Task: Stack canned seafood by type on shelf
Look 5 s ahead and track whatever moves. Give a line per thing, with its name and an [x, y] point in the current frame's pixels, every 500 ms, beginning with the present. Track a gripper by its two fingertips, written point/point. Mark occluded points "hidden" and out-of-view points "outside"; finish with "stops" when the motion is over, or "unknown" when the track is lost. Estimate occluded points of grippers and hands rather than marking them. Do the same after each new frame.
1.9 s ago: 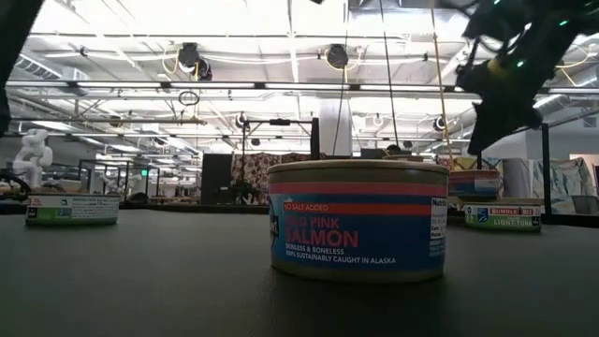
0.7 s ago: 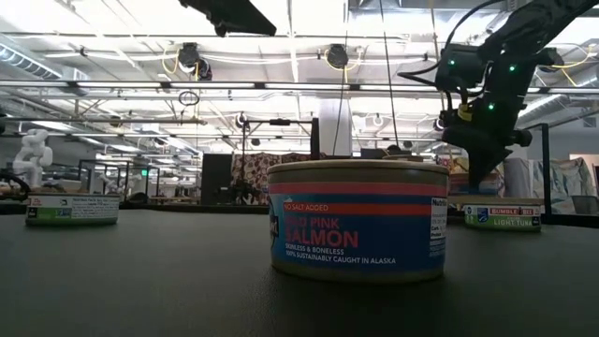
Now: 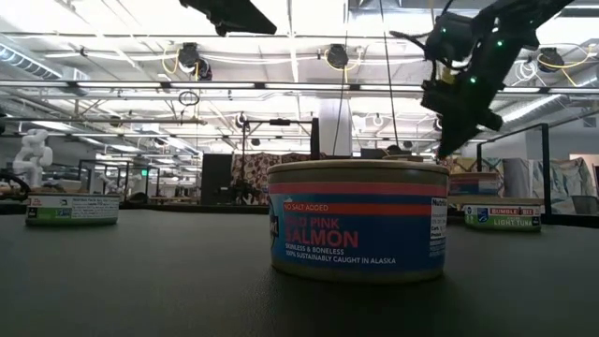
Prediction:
left gripper: [275, 33]/[272, 34] [275, 33]/[272, 35] [274, 34]/[271, 36] [274, 34]/[271, 36] [273, 37]/[270, 39] [271, 44]/[268, 47] [269, 52]/[265, 55] outside outside outside outside
right gripper: [437, 157]/[442, 158] [430, 165]/[435, 166] [423, 172]/[429, 173] [427, 171]/[432, 172] [428, 162]/[433, 163] [425, 140]/[429, 142] [421, 119]/[425, 120] outside outside outside outside

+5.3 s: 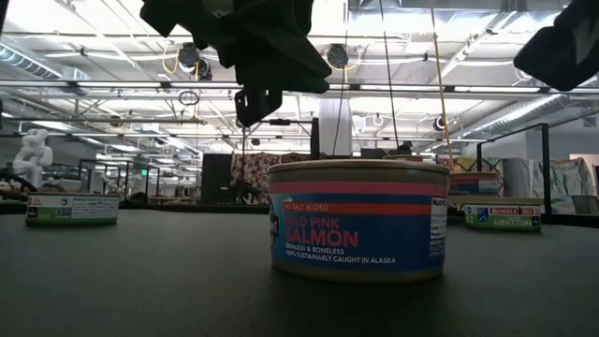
blue and pink salmon can: [358, 221] [358, 221] [359, 222] [356, 221] [346, 213] [336, 206] [381, 107] [411, 63] [419, 100] [436, 134] [424, 152]
left gripper: [331, 71]/[328, 89] [349, 78]/[343, 110] [359, 133]/[352, 156] [357, 176]/[348, 180] [350, 171]/[342, 176] [343, 166]/[337, 171] [368, 93]/[361, 100] [389, 63]/[382, 70] [403, 99]/[398, 102] [419, 128]/[414, 131] [408, 145]/[403, 147]

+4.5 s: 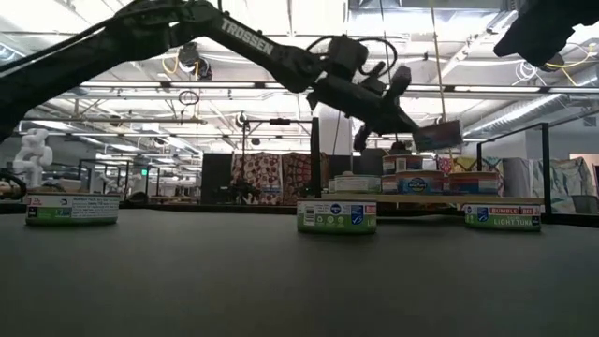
blue and pink salmon can: [437, 137] [423, 154] [418, 160] stops
left gripper: [420, 130]/[416, 133] [407, 146]/[402, 148] [404, 149]/[398, 152] [412, 140]/[400, 143] [412, 87]/[405, 94] outside [230, 41]/[226, 43] [251, 32]/[245, 25] [313, 19]/[303, 8] [483, 2]/[457, 5] [536, 14]/[523, 30]
right gripper: [492, 51]/[497, 56] [497, 59]/[502, 64] [503, 62]/[507, 66] [503, 62]/[508, 66] [515, 62]/[519, 66] outside outside outside outside outside outside

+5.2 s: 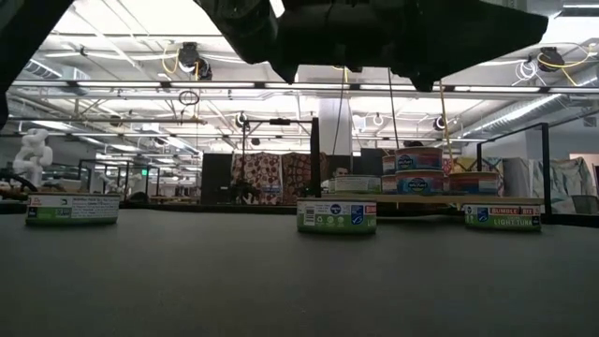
left gripper: [548, 20]/[540, 39] outside outside outside outside outside outside outside outside outside [563, 217]/[552, 224]

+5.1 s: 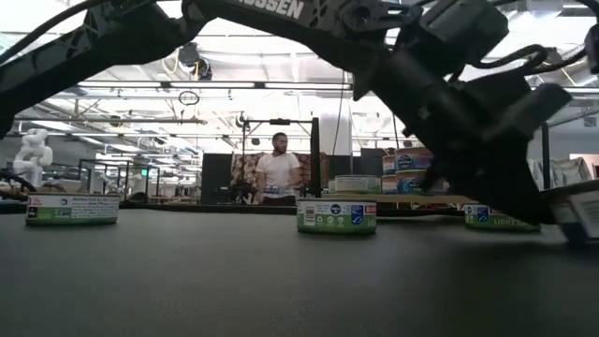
blue and pink salmon can: [595, 212] [574, 217] [574, 217] [574, 217] [574, 217] [574, 217] [569, 217] [556, 216] [543, 171] [536, 124] [496, 118]
left gripper: [563, 217]/[552, 224] [455, 148]/[446, 152] [493, 148]/[482, 156] [527, 152]/[510, 164] [540, 172]/[505, 189] [542, 185]/[504, 203] [530, 191]/[504, 204] [511, 194]/[499, 199] [498, 152]/[490, 157] [497, 117]/[490, 121] [467, 113]/[461, 116]

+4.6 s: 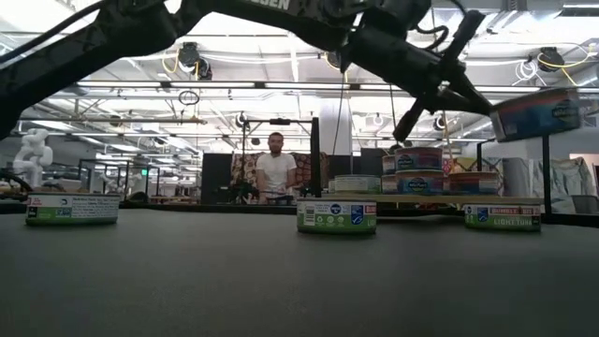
blue and pink salmon can: [534, 115] [486, 119] [462, 127] [474, 140] [486, 154] [481, 154] stops
left gripper: [497, 111]/[490, 115] [460, 114]/[454, 116] [435, 117]/[430, 119] [430, 121]/[425, 122] [425, 124]/[420, 126] [431, 123]/[426, 124] [459, 122]/[448, 128] [385, 65]/[372, 72] [266, 47]/[258, 51] [253, 36]/[251, 59] [262, 53]/[261, 74]
right gripper: outside outside outside outside outside outside outside outside [476, 21]/[482, 25] [463, 104]/[467, 106] [468, 124]/[471, 127]

